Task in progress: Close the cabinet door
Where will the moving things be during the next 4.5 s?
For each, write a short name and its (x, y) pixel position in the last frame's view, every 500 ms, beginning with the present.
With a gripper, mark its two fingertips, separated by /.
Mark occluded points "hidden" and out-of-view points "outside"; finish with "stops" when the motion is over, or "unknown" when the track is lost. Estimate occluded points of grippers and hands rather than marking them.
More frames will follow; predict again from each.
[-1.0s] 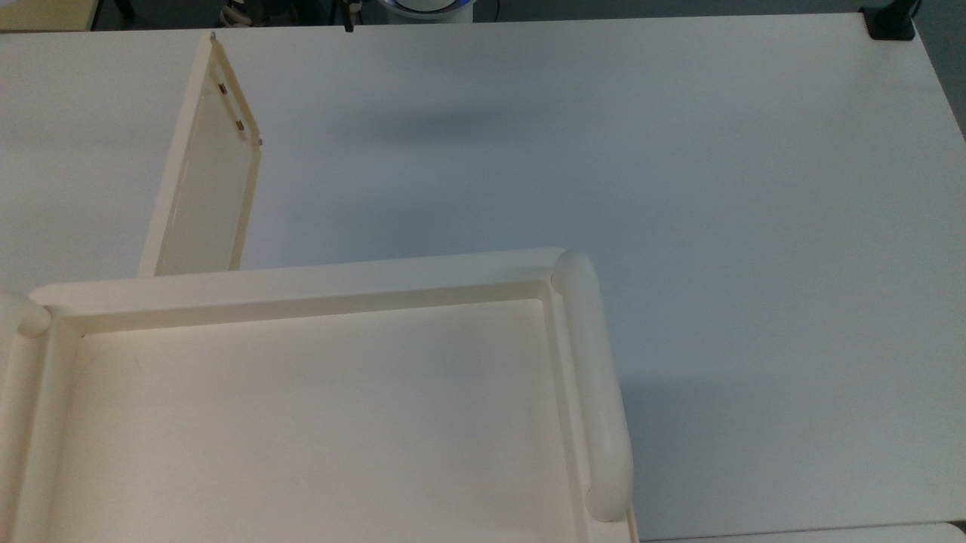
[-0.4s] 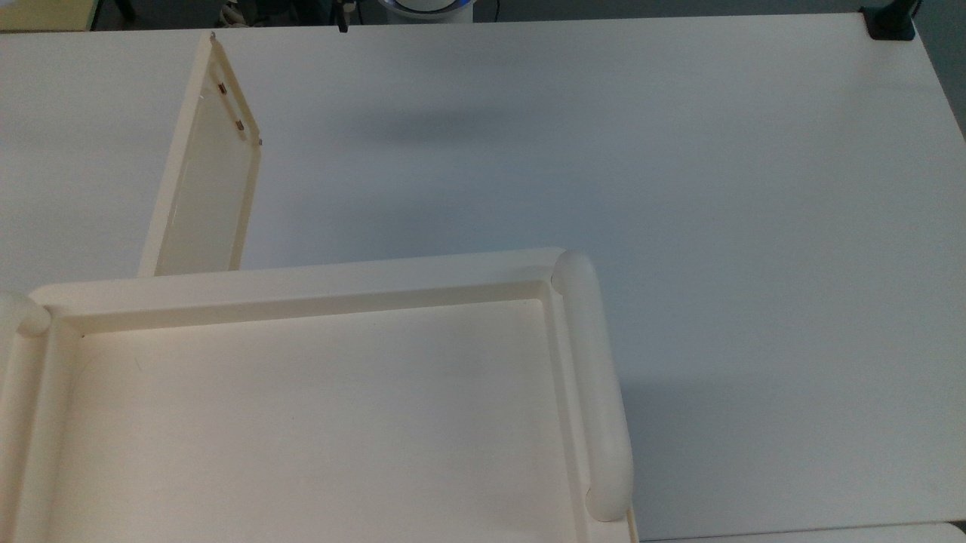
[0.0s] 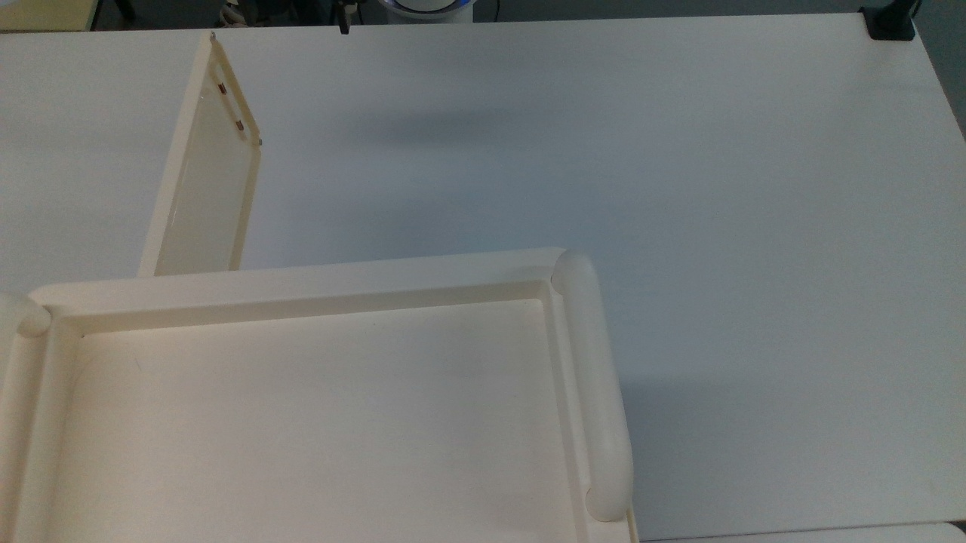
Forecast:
cream cabinet door: (201, 187) (201, 187) (201, 187) (201, 187) (246, 203) (314, 239) (341, 299) hidden hidden hidden
black robot gripper: (257, 27)/(344, 33) (274, 37)/(323, 38) (245, 38)/(259, 33) (149, 91)/(164, 85) (238, 151)/(250, 146) (361, 191)/(372, 187) (448, 257)/(459, 257) (452, 279)/(463, 279) (446, 289)/(456, 289) (411, 248)/(421, 248)

